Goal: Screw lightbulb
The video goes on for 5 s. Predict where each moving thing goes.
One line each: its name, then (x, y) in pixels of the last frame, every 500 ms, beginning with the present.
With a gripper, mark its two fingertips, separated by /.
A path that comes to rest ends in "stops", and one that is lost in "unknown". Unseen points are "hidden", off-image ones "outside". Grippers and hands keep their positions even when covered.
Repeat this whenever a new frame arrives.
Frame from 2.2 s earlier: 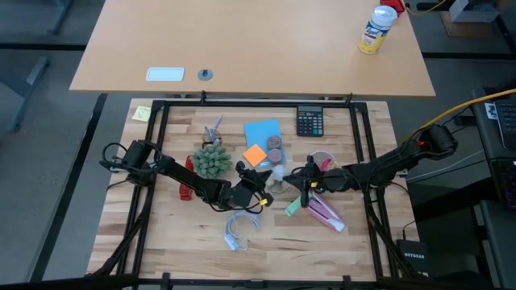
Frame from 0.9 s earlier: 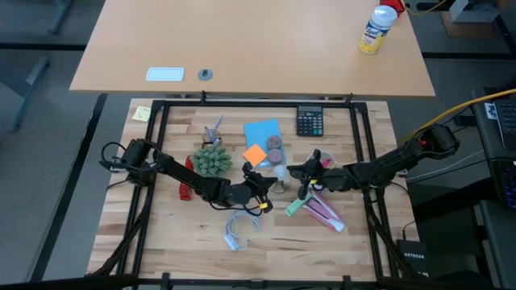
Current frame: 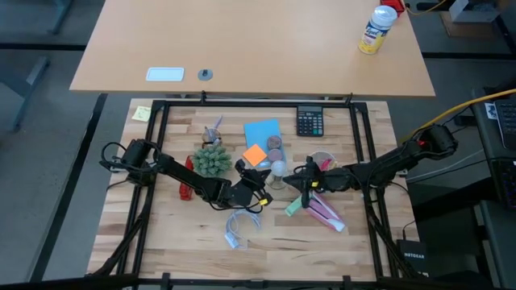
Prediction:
robot's left gripper: (271, 170)/(271, 170) (275, 182)/(275, 182) (277, 178)/(277, 178) (273, 175)/(273, 175) (266, 173)/(266, 173) (262, 176)/(262, 176) (269, 185)/(269, 185) (268, 185)/(268, 185) (268, 185)/(268, 185) (268, 185)/(268, 185) (269, 180)/(269, 180)
robot's right gripper: (283, 179)/(283, 179) (286, 162)/(287, 161) (285, 159)/(285, 158) (282, 166)/(283, 166) (281, 176)/(281, 175) (279, 173)/(279, 172) (281, 162)/(281, 162) (280, 165)/(280, 165) stops

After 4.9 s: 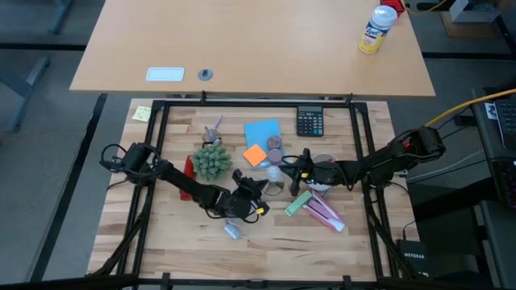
white lightbulb: (273, 175) (272, 175) (271, 178) (269, 181) (268, 183) (265, 186) (265, 188) (266, 189) (267, 189) (267, 185) (268, 180)
round lamp base with socket: (272, 184) (272, 185) (270, 188) (268, 191) (267, 193) (265, 195) (265, 197) (266, 197) (267, 197) (267, 195) (267, 192)
white power cable with switch: (239, 220) (239, 219) (238, 214) (236, 208) (235, 204) (233, 201) (229, 197) (229, 194) stops
robot's left gripper: (268, 180)/(268, 180) (267, 178)/(268, 178) (261, 175)/(261, 175) (256, 172)/(256, 172) (260, 171)/(260, 171) (261, 177)/(261, 177) (259, 184)/(259, 184) (259, 195)/(259, 195) (257, 183)/(257, 183) (257, 175)/(257, 175) (259, 184)/(259, 184)
robot's right gripper: (278, 168)/(279, 167) (278, 170)/(278, 169) (277, 183)/(277, 182) (276, 187)/(276, 187) (278, 185)/(279, 184) (271, 187)/(271, 186) (271, 183)/(271, 183) (273, 175)/(273, 175) (271, 184)/(271, 184) (269, 191)/(269, 190) (270, 186)/(270, 185)

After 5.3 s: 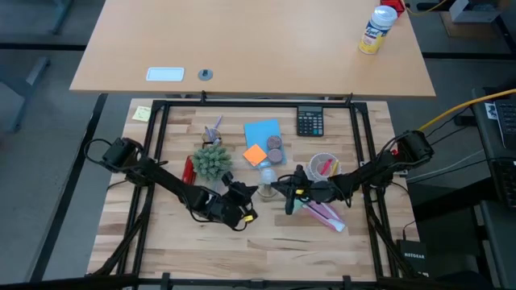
white lightbulb: (268, 177) (268, 177) (270, 177) (272, 177) (272, 183) (272, 184) (273, 184) (274, 186) stops
robot's left gripper: (258, 187)/(258, 187) (258, 165)/(258, 166) (265, 169)/(265, 169) (264, 176)/(264, 176) (265, 190)/(265, 190) (265, 174)/(265, 174) (269, 175)/(269, 175) (267, 188)/(267, 188) (263, 186)/(263, 186) (264, 174)/(265, 174) (270, 176)/(270, 176)
robot's right gripper: (271, 183)/(271, 183) (272, 187)/(272, 186) (275, 181)/(275, 180) (276, 177)/(277, 177) (278, 170)/(279, 169) (276, 187)/(277, 186) (278, 187)/(278, 187) (282, 177)/(282, 177) (281, 176)/(282, 175) (281, 198)/(281, 197) (281, 193)/(281, 192)

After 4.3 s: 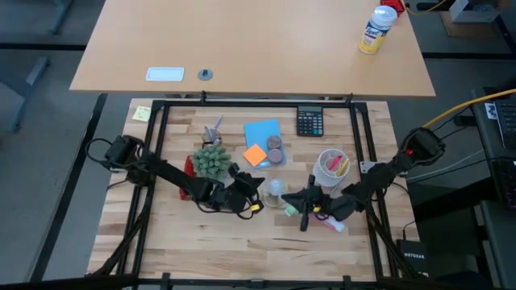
robot's left gripper: (264, 179)/(264, 179) (266, 175)/(267, 176) (270, 180)/(270, 180) (270, 191)/(270, 192) (269, 184)/(269, 184) (269, 174)/(269, 174) (269, 181)/(269, 181) (269, 191)/(269, 191) (269, 186)/(269, 186) (268, 169)/(268, 169) (269, 178)/(269, 178)
robot's right gripper: (281, 195)/(281, 194) (280, 194)/(280, 193) (282, 189)/(282, 189) (283, 178)/(284, 177) (282, 189)/(282, 188) (280, 195)/(281, 194) (279, 185)/(280, 185) (282, 177)/(282, 177) (282, 181)/(283, 181) (280, 191)/(281, 190) (279, 185)/(279, 184)

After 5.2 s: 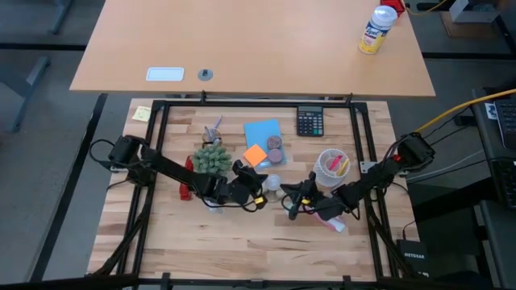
white lightbulb: (272, 184) (276, 185) (275, 185) (276, 181) (275, 178) (275, 176) (275, 175) (275, 175) (275, 175) (269, 187) (245, 213)
round lamp base with socket: (272, 193) (273, 194) (272, 193) (272, 190) (272, 187) (272, 184) (273, 184) (274, 184) (275, 184) (278, 181) (280, 179)
robot's left gripper: (268, 181)/(268, 181) (268, 190)/(268, 191) (265, 185)/(265, 185) (267, 173)/(267, 173) (269, 185)/(269, 185) (267, 198)/(267, 198) (258, 171)/(258, 171) (268, 164)/(268, 164) (269, 173)/(269, 173) (271, 183)/(271, 184) (271, 182)/(271, 182)
robot's right gripper: (280, 182)/(280, 182) (282, 174)/(282, 174) (278, 182)/(278, 181) (277, 188)/(277, 188) (282, 179)/(282, 178) (284, 174)/(285, 174) (282, 192)/(283, 191) (280, 181)/(281, 180) (281, 176)/(282, 175) stops

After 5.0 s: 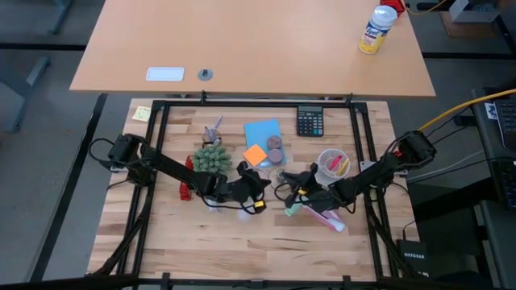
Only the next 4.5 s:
robot's left gripper: (271, 182)/(271, 182) (265, 217)/(265, 217) (253, 218)/(253, 218) (222, 182)/(222, 182) (207, 151)/(207, 151) (207, 153)/(207, 153) (209, 161)/(209, 162) (209, 165)/(209, 165) stops
robot's right gripper: (282, 173)/(283, 172) (275, 190)/(275, 189) (274, 197)/(274, 196) (319, 161)/(319, 160) (348, 137)/(348, 136) (335, 153)/(335, 152) (322, 164)/(322, 163) stops

